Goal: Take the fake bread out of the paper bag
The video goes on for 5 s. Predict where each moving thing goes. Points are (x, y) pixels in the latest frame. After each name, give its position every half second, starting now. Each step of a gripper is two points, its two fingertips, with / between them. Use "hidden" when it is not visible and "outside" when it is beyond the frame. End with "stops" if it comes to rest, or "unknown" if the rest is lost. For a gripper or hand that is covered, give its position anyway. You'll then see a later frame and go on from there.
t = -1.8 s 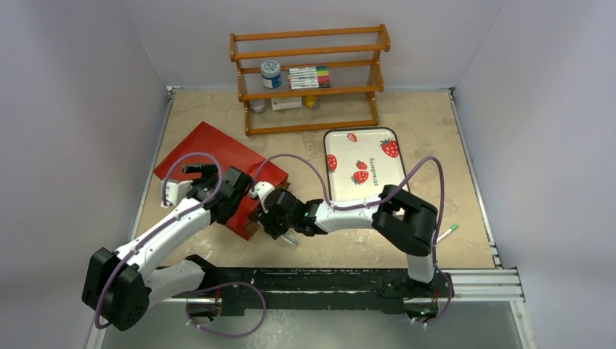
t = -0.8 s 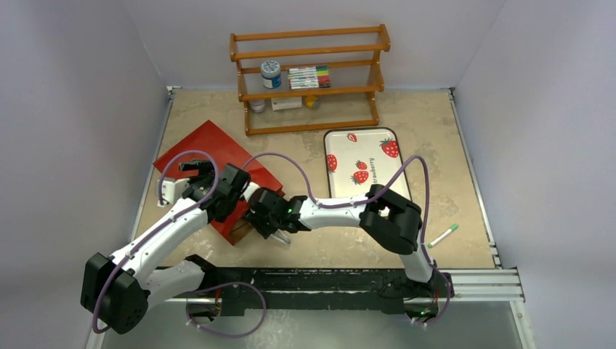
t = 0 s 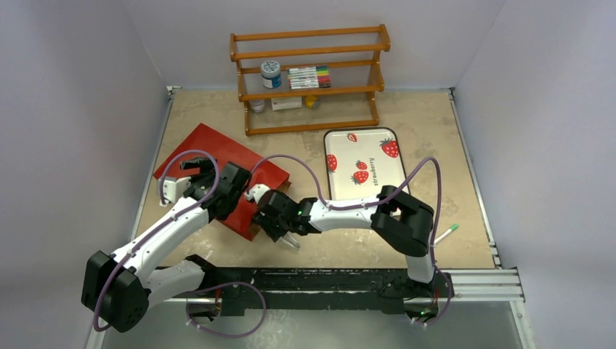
red paper bag: (221, 178) (220, 180) (220, 181) (226, 182) (231, 184) stops
metal tongs: (266, 223) (261, 223) (259, 223) (278, 224) (297, 226) (314, 232) (330, 241) (346, 220) (361, 179) (369, 173) (369, 179)
brown bread slice: hidden hidden hidden hidden hidden hidden (315, 207) (334, 182) (364, 142) (377, 136) (375, 143)
robot's left gripper: (192, 184)/(195, 158) (192, 183)/(195, 158) (192, 183)/(195, 158) (193, 183)/(195, 157) (191, 183)/(193, 156) (187, 183)/(186, 156) (186, 184)/(184, 157) (183, 190)/(182, 163) (183, 190)/(182, 163) (179, 196)/(178, 168) (172, 202)/(171, 173)
robot's right gripper: (269, 233)/(276, 225) (260, 235)/(272, 221) (264, 231)/(265, 230) (283, 232)/(284, 230) (300, 232)/(302, 231) (321, 234)/(324, 233) (342, 252)/(346, 250) (338, 242)/(342, 242) (350, 185)/(354, 187) (371, 178)/(374, 179) (362, 189)/(373, 193)

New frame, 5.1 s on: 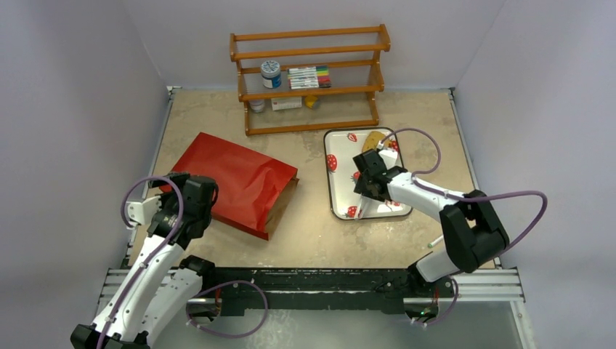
metal tongs: (369, 180) (370, 181) (369, 185) (366, 191) (363, 197) (359, 199) (358, 191) (356, 184) (354, 180) (350, 179) (330, 200)
brown bread slice: (374, 145) (375, 145) (373, 147) (368, 152) (363, 156) (357, 159) (355, 153) (353, 148) (353, 144) stops
robot's right gripper: (362, 189)/(375, 194) (364, 191)/(376, 195) (364, 197)/(370, 199) (365, 194)/(373, 198) (364, 200)/(372, 203) (346, 222)/(355, 224) (349, 227)/(358, 230) (351, 203)/(358, 205) (353, 170)/(360, 172) (361, 178)/(369, 180) (327, 223)/(334, 222)

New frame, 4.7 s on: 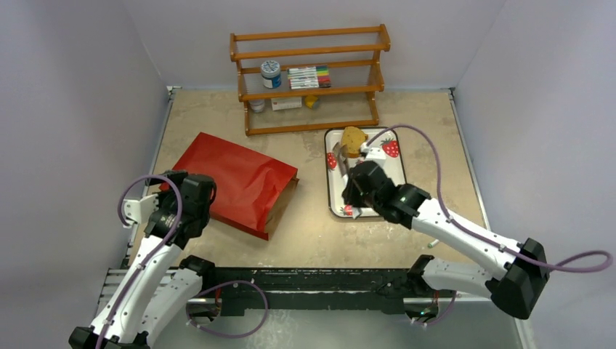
red paper bag: (235, 183) (235, 183) (235, 183) (234, 182) (234, 183) (233, 183) (232, 183) (230, 184) (225, 177) (220, 166) (219, 157)
metal tongs: (349, 179) (322, 207) (301, 228) (293, 235) (294, 238) (294, 239) (292, 237) (287, 229) (280, 223) (275, 216) (274, 210)
robot's left gripper: (168, 202)/(168, 172) (170, 202)/(174, 171) (158, 207)/(160, 176) (167, 205)/(170, 176) (172, 211)/(175, 182) (173, 204)/(173, 189) (170, 188)/(170, 188) (170, 182)/(170, 181) (165, 165)/(165, 164) (170, 142)/(171, 141) (180, 126)/(180, 125)
robot's right gripper: (345, 193)/(352, 194) (323, 236)/(330, 234) (306, 247)/(312, 244) (296, 250)/(302, 245) (298, 251)/(304, 246) (300, 253)/(306, 248) (299, 252)/(305, 247) (293, 243)/(303, 237) (284, 235)/(294, 229) (281, 230)/(290, 224) (276, 225)/(285, 220)

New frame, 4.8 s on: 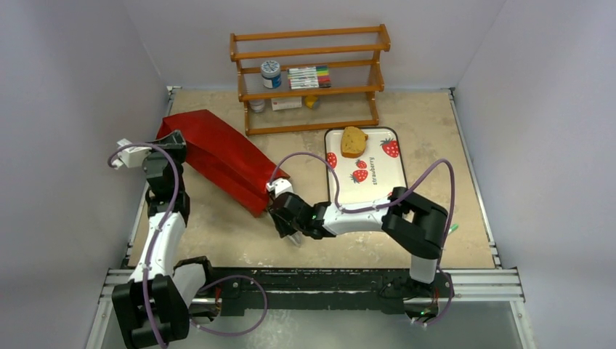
red paper bag: (220, 160) (217, 152) (214, 146) (226, 161) (237, 174) stops
metal tongs: (274, 211) (274, 209) (273, 207) (273, 209) (275, 211) (285, 210) (295, 210) (302, 212) (306, 215) (303, 218) (299, 219)
robot's left gripper: (178, 131)/(178, 130) (180, 120)/(181, 119) (177, 115)/(177, 115) (184, 114)/(184, 114) (190, 153)/(190, 153) (185, 166)/(185, 166) (182, 160)/(182, 160) stops
robot's right gripper: (278, 227)/(287, 221) (273, 223)/(282, 218) (274, 224)/(283, 219) (274, 225)/(283, 219) (279, 225)/(288, 219) (293, 225)/(301, 220) (303, 226)/(311, 221) (311, 227)/(320, 222) (315, 229)/(323, 224) (314, 236)/(321, 230) (305, 232)/(313, 226)

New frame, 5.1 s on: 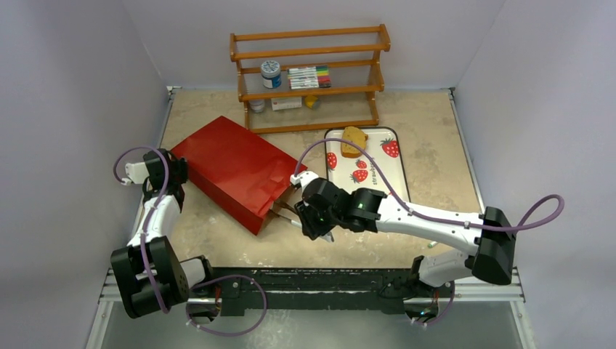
metal tongs: (298, 218) (292, 221) (288, 223) (284, 234) (284, 234) (288, 232) (291, 230) (292, 230) (295, 231) (303, 233) (312, 236)
robot's right gripper: (304, 232)/(312, 226) (299, 235)/(307, 229) (293, 236)/(303, 229) (285, 230)/(296, 223) (277, 235)/(292, 225) (284, 241)/(299, 231) (284, 235)/(300, 224) (293, 237)/(312, 223) (298, 233)/(303, 228) (307, 237)/(314, 232) (318, 250)/(325, 245)

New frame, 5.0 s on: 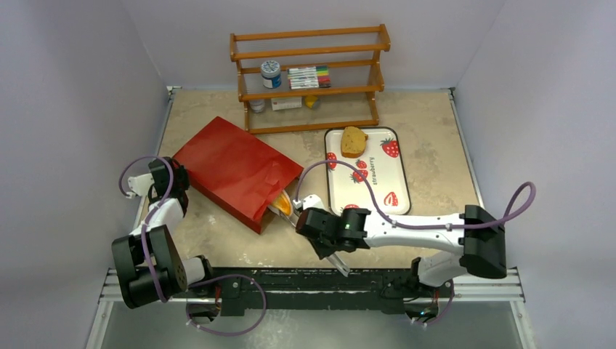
red paper bag: (237, 173) (235, 172) (232, 171) (230, 170) (226, 170) (224, 170) (224, 170) stops
metal tongs: (313, 237) (320, 244) (329, 248) (329, 239) (326, 220) (329, 202) (334, 191) (340, 180) (316, 192) (292, 205) (276, 212)
long orange and white bread roll: (275, 198) (284, 206) (297, 208) (301, 201) (301, 184) (310, 171) (323, 167) (335, 164) stops
robot's left gripper: (182, 169)/(182, 169) (179, 168)/(179, 168) (176, 169)/(176, 169) (172, 172)/(172, 171) (167, 175)/(167, 174) (165, 177)/(165, 177) (165, 178)/(165, 177) (164, 177)/(164, 176) (164, 174)/(164, 174) stops
robot's right gripper: (318, 250)/(325, 245) (330, 262)/(337, 257) (341, 268)/(349, 264) (336, 253)/(344, 251) (324, 233)/(333, 231) (328, 197)/(338, 197) (339, 184)/(347, 185) (337, 189)/(346, 189) (306, 200)/(313, 198) (288, 217)/(293, 215) (281, 222)/(286, 219)

